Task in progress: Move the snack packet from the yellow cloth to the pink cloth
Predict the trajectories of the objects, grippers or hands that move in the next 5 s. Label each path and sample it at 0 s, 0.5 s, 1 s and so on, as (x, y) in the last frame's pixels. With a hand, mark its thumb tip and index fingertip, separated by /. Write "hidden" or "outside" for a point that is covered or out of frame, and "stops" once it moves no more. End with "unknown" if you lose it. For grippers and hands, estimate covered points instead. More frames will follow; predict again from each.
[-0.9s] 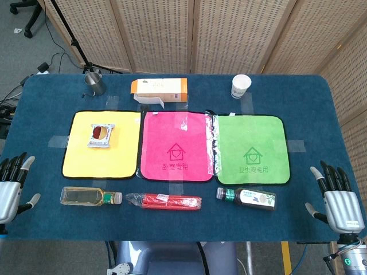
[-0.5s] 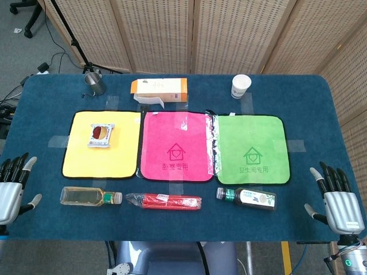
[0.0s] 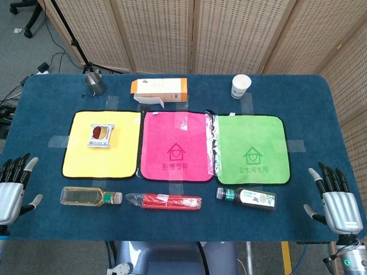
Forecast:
white snack packet: (101, 135) (101, 135) (101, 135) (101, 135) (101, 135) (101, 135) (101, 135) (101, 135) (105, 135) (125, 135) (138, 134)
left hand: (41, 195)/(37, 158) (45, 195)/(40, 158) (62, 186)/(52, 151) (72, 166)/(62, 139) (75, 146)/(66, 126) (80, 138)/(71, 121) (86, 137)/(76, 121) (96, 140)/(88, 123) (104, 141)/(96, 124) (122, 142)/(115, 123) (137, 146)/(132, 125)
right hand: (304, 205)/(310, 169) (304, 206)/(309, 170) (303, 205)/(307, 170) (300, 206)/(303, 170) (298, 205)/(300, 170) (298, 205)/(299, 171) (296, 206)/(296, 172) (296, 202)/(299, 168) stops

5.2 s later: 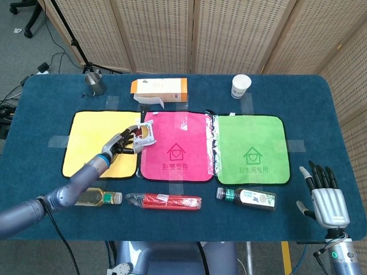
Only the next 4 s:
white snack packet: (143, 133) (157, 133) (168, 133) (173, 133) stops
left hand: (142, 147)/(139, 127) (155, 149)/(151, 126) (167, 152)/(163, 127) (172, 154)/(170, 128) (152, 155)/(151, 127) (100, 156)/(102, 122) (76, 186)/(78, 153) (74, 196)/(75, 164) (74, 198)/(75, 165)
right hand: (298, 202)/(300, 167) (297, 202)/(299, 168) (296, 202)/(299, 168) (296, 202)/(299, 168) (295, 203)/(298, 169) (293, 205)/(296, 170) (293, 206)/(294, 171) (290, 208)/(291, 173) (287, 208)/(288, 174)

